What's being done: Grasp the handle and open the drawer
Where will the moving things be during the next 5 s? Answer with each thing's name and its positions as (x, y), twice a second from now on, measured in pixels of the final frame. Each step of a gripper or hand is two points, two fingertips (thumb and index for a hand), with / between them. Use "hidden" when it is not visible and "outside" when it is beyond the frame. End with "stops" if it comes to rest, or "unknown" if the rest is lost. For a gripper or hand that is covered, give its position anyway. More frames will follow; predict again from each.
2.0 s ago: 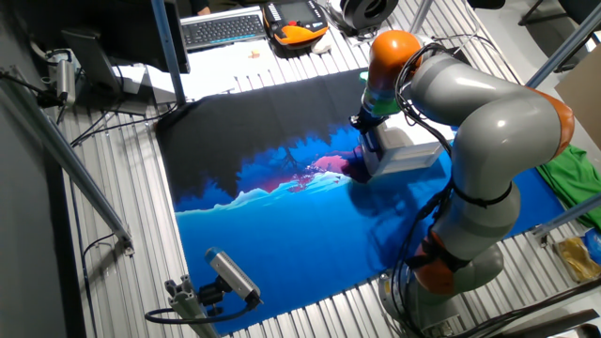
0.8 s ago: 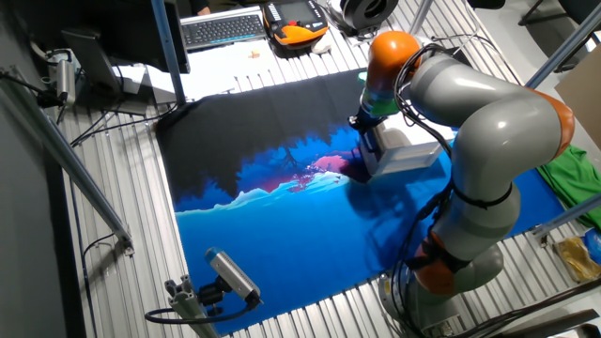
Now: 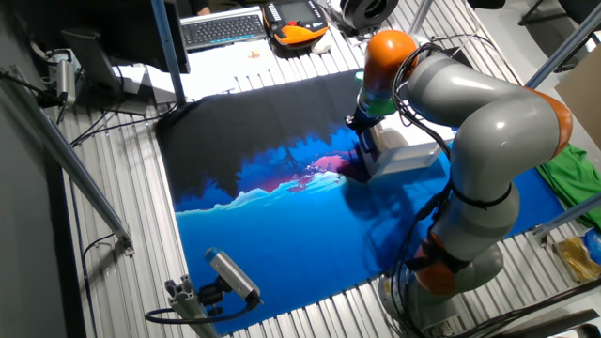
white plastic drawer with dark handle: (396, 135) (394, 135) (390, 136) (388, 137) (385, 138) (382, 138) (379, 138) (374, 139) (371, 140) (367, 141) (364, 142)
gripper: (356, 131)/(357, 130) (353, 131)/(355, 131) (350, 133)/(352, 133) (348, 132)/(350, 132) (345, 134)/(346, 134) (343, 133)/(344, 133) (338, 135)/(340, 134) (334, 136)/(336, 136) (331, 136)/(332, 136) (326, 135)/(328, 135) (322, 135)/(324, 135)

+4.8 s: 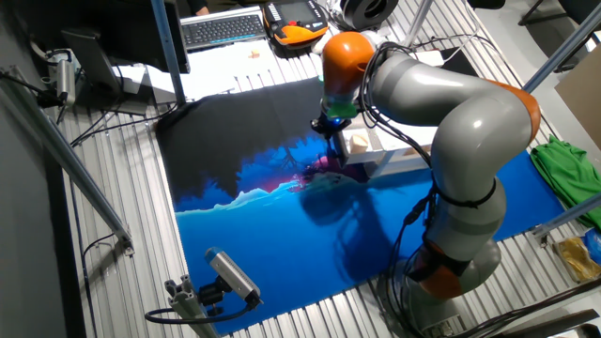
white plastic drawer with dark handle: (365, 142) (362, 142) (360, 143) (358, 143) (355, 144) stops
gripper: (325, 135)/(326, 135) (321, 135)/(323, 135) (320, 135)/(321, 135) (317, 136)/(318, 136) (314, 138)/(316, 138) stops

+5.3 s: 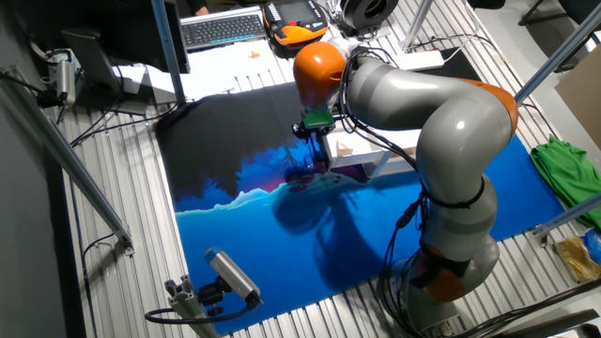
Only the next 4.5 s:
human hand: outside outside outside outside (209, 12)/(206, 15) (229, 9)/(224, 16) (245, 7)/(240, 18) (248, 11)/(245, 23) stops

